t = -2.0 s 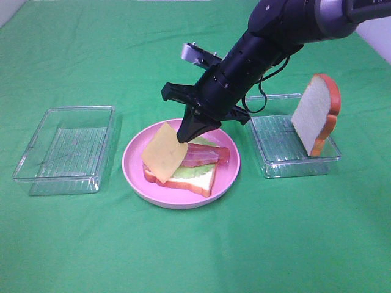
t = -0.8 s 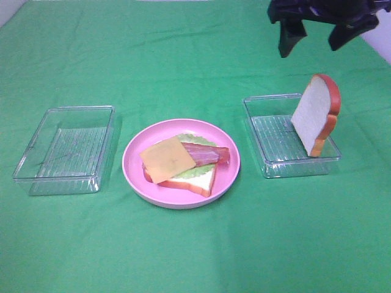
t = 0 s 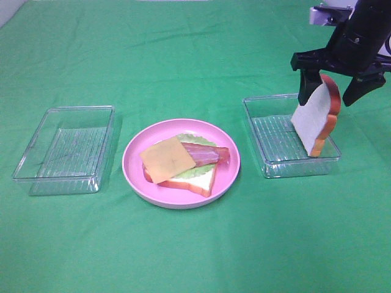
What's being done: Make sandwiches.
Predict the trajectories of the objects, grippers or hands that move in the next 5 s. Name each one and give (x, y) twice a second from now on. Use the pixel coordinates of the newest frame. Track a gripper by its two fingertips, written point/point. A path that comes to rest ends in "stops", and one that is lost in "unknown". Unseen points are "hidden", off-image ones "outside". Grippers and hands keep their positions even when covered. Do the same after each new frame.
white bread slice: (316, 115) (315, 115) (309, 92) (236, 76) (188, 97) (158, 137) (150, 153) (154, 157) (158, 161) stops
black robot gripper: (302, 105)/(347, 106) (320, 107)/(335, 103) (319, 84)/(333, 81) (253, 68)/(268, 71) (206, 92)/(220, 96) (174, 134)/(187, 139) (181, 140)/(202, 142) (208, 127)/(241, 125) (235, 115)/(281, 108) (316, 167)/(333, 181) outside

